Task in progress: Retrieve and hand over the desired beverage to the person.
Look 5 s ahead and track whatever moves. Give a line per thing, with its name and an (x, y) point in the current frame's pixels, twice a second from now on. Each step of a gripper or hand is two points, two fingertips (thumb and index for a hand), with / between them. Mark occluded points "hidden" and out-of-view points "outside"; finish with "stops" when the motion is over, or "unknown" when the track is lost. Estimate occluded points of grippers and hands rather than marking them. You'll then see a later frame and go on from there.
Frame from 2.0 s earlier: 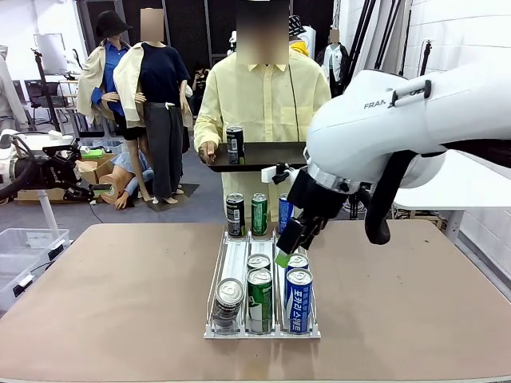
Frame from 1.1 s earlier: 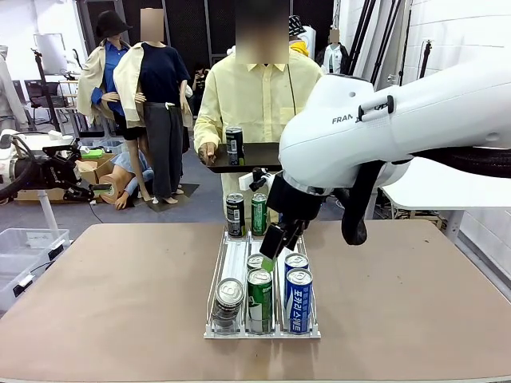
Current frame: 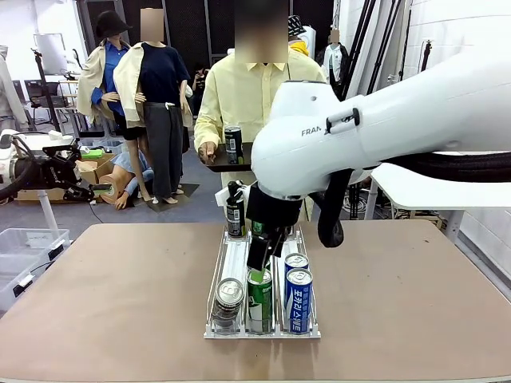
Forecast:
robot's right gripper: (275, 256)/(256, 280) (273, 264)/(253, 288) (273, 269)/(253, 293) (275, 269)/(255, 294) (276, 270)/(256, 295) (272, 270)/(251, 293) (272, 273)/(248, 294) (267, 278)/(250, 293) stops

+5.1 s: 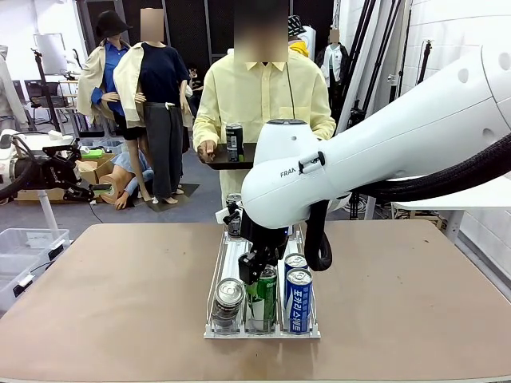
green soda can: (263, 298) (262, 291) (264, 270) (267, 246) (323, 211) (375, 209) (385, 215) (395, 221) (402, 225) stops
black serving tray: (263, 156) (263, 156) (263, 156) (263, 156) (264, 156) (265, 156) (266, 156) (266, 156) (267, 162) (267, 177) (267, 192)
black drink can: (235, 143) (235, 143) (235, 143) (236, 143) (236, 143) (236, 143) (237, 143) (237, 143) (236, 149) (233, 165) (230, 180)
hand on the left: (211, 156)/(208, 162) (211, 156)/(208, 162) (211, 156)/(208, 162) (212, 156)/(208, 162) (212, 156)/(208, 162) (212, 156)/(208, 162) (213, 156)/(209, 162) (213, 156)/(209, 163) (211, 162)/(206, 168) (205, 177)/(199, 183) (199, 192)/(192, 197)
hand on the right: outside outside outside (316, 148)/(318, 157) outside (317, 148)/(318, 158) (318, 149)/(318, 158) (319, 149)/(319, 158) (322, 155)/(322, 164) (329, 170)/(330, 180) (336, 185)/(337, 196)
robot's right gripper: (266, 280)/(251, 292) (264, 275)/(248, 288) (264, 267)/(249, 282) (267, 229)/(251, 244) (319, 192)/(305, 206) (383, 191)/(371, 202) (404, 204)/(393, 214) stops

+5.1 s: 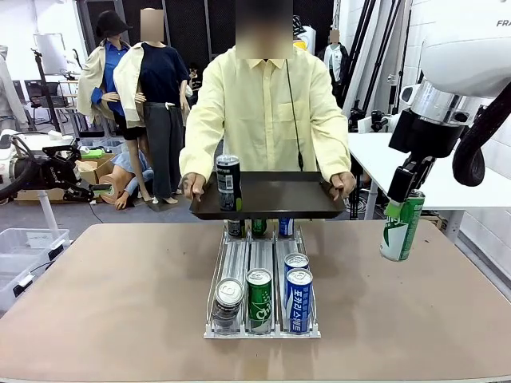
green soda can: (402, 225) (402, 225) (402, 225) (402, 225) (402, 225) (402, 225) (395, 217) (355, 189) (323, 178) (312, 179) (307, 183)
black serving tray: (267, 195) (268, 205) stops
black drink can: (229, 184) (229, 195) (229, 195) (227, 193) (227, 190) (228, 189) (229, 193) stops
hand on the left: (198, 195)/(190, 199) (198, 205)/(191, 209) stops
hand on the right: (337, 188)/(339, 199) (339, 196)/(338, 207) (338, 197)/(337, 208) (336, 195)/(335, 206) (336, 193)/(335, 204) (337, 194)/(336, 205) stops
robot's right gripper: (403, 206)/(392, 216) (403, 206)/(392, 216) (403, 206)/(392, 216) (403, 206)/(392, 216) (403, 206)/(392, 216) (403, 206)/(392, 216) (396, 198)/(385, 208) (356, 171)/(345, 180) (321, 163)/(310, 172) (306, 157)/(296, 166) (304, 164)/(295, 173)

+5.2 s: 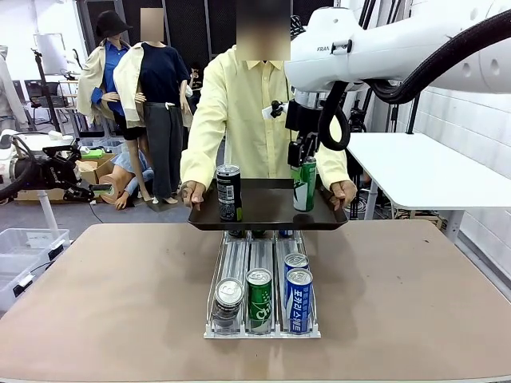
black serving tray: (267, 205) (267, 206) (267, 206) (267, 206) (267, 205) (267, 206) (267, 206) (267, 205) (267, 204) (267, 202) (266, 193)
black drink can: (229, 193) (229, 194) (229, 195) (229, 194) (229, 193) (229, 195) (229, 196) (229, 194) (229, 192) (230, 189) (230, 180)
hand on the left: (196, 204)/(189, 208) (196, 205)/(189, 209) (196, 206)/(189, 210) (196, 205)/(189, 209) (196, 204)/(189, 208) (196, 205)/(189, 209) (196, 205)/(189, 209) (196, 204)/(189, 208) (197, 202)/(189, 206) (197, 199)/(190, 203) (199, 190)/(192, 194)
hand on the right: (339, 197)/(338, 208) (339, 198)/(338, 209) (340, 199)/(339, 210) (340, 199)/(339, 210) (340, 197)/(339, 209) (339, 199)/(338, 210) (338, 200)/(337, 211) (338, 198)/(336, 209) (338, 196)/(336, 208) (339, 195)/(337, 206) (337, 186)/(335, 197)
robot's right gripper: (305, 168)/(295, 176) (303, 170)/(293, 178) (302, 173)/(292, 180) (301, 175)/(291, 182) (301, 172)/(291, 178) (304, 166)/(288, 175) (309, 157)/(292, 167) (326, 151)/(309, 162) (352, 151)/(333, 161) (345, 153)/(327, 163) (345, 152)/(327, 162)

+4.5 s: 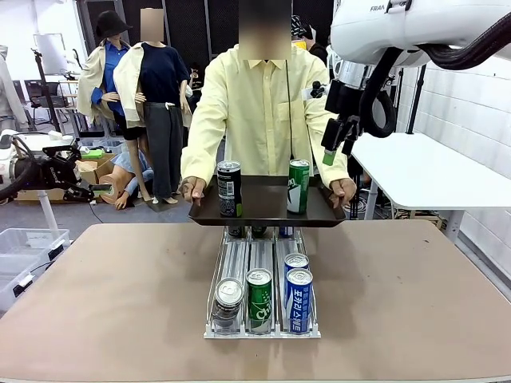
green soda can: (298, 186) (297, 177) (296, 168) (295, 160) (291, 146) (289, 145) (296, 143) (317, 130) (344, 131) (372, 131) (392, 133)
black serving tray: (267, 202) (266, 193) (266, 184) (266, 175) (266, 161) (266, 159) (275, 156) (297, 145) (331, 146) (366, 146) (390, 148)
black drink can: (230, 189) (230, 180) (231, 170) (232, 160) (234, 146) (237, 145) (254, 144) (289, 133) hidden hidden hidden
hand on the left: (197, 199)/(190, 203) (199, 190)/(192, 194) (200, 181)/(194, 185) (201, 172)/(196, 176) (207, 157)/(201, 164) (212, 156)/(207, 162) (228, 155)/(224, 161) (263, 146)/(260, 153) (316, 147)/(314, 153) (370, 147)/(368, 153) (405, 150)/(404, 156)
hand on the right: (339, 195)/(337, 206) (337, 186)/(335, 197) (335, 177)/(333, 188) (333, 168)/(331, 179) (326, 154)/(325, 164) (319, 152)/(320, 162) (318, 149)/(320, 157) (326, 133)/(331, 140) (346, 133)/(349, 139) (366, 132)/(367, 137) (378, 132)/(378, 136)
robot's right gripper: (345, 153)/(327, 163) (345, 152)/(327, 162) (345, 152)/(327, 162) (346, 151)/(327, 159) (377, 140)/(355, 132) (402, 154)/(384, 130) (403, 166)/(395, 135) stops

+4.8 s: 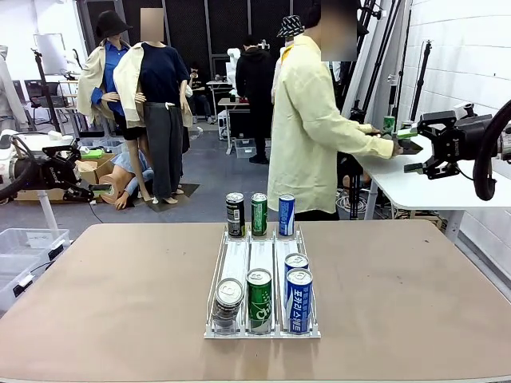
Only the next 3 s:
green soda can: (388, 132) (397, 134) (406, 137) stops
black serving tray: (386, 146) (395, 151) (404, 156) stops
hand on the left: (402, 148)/(400, 153) (410, 155)/(409, 161) (418, 162)/(418, 168) (416, 165)/(414, 174) (414, 164)/(412, 173) (409, 164)/(408, 172) (405, 164)/(403, 172)
hand on the right: (378, 132)/(378, 136) outside outside (395, 137)/(394, 143) (394, 136)/(392, 143) (386, 135)/(386, 142) (378, 134)/(379, 142)

